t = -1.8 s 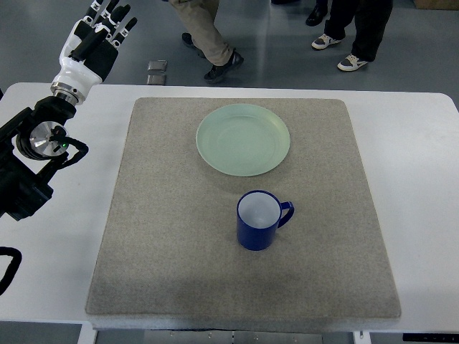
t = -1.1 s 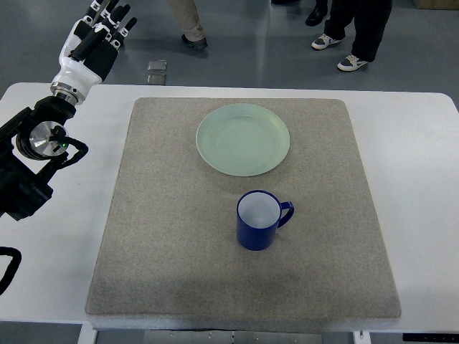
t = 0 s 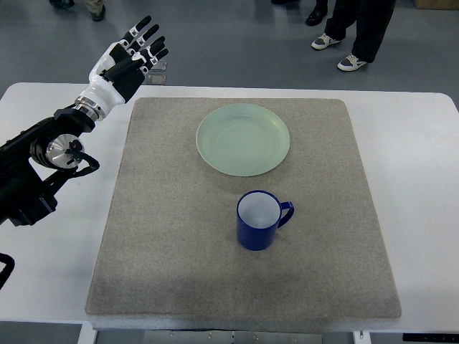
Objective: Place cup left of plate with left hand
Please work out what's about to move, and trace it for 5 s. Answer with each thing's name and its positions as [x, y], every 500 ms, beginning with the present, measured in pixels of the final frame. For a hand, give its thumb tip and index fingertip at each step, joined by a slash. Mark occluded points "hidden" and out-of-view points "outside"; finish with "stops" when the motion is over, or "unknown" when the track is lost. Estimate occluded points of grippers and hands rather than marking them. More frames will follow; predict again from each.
black and white robot hand: [142, 62]/[150, 17] [156, 89]/[179, 38] [167, 123]/[191, 71] [177, 156]/[204, 104] [191, 186]/[219, 134] [214, 206]/[244, 155] [236, 226]/[269, 175] [250, 238]/[283, 187] [255, 237]/[287, 185] [255, 239]/[287, 186] [260, 240]/[290, 188]

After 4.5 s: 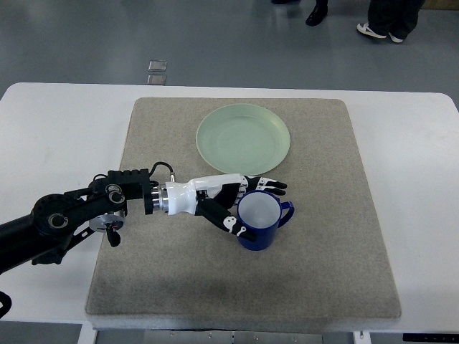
blue mug with white interior: [260, 220] [261, 219] [262, 216] [259, 204] [239, 161] [209, 125] [173, 109] [158, 108] [148, 105] [157, 111] [163, 115]
black and white robot hand: [255, 239]/[287, 186] [260, 240]/[290, 188] [263, 236]/[280, 190] [263, 221]/[268, 180] [248, 176]/[245, 138] [221, 136]/[210, 102] [188, 116]/[171, 87] [174, 115]/[155, 86] [165, 114]/[144, 83] [168, 115]/[153, 80] [165, 110]/[149, 71]

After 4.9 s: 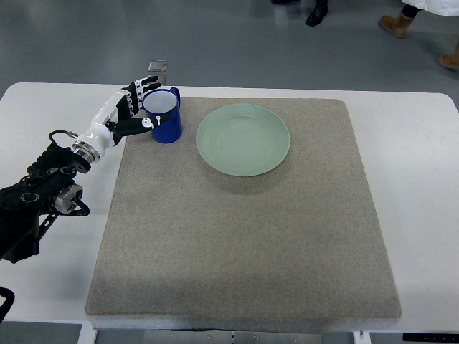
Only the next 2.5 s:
black and white robot hand: [170, 116]/[158, 77] [149, 91]/[124, 50] [138, 21]/[111, 1] outside outside [98, 0]/[90, 0]

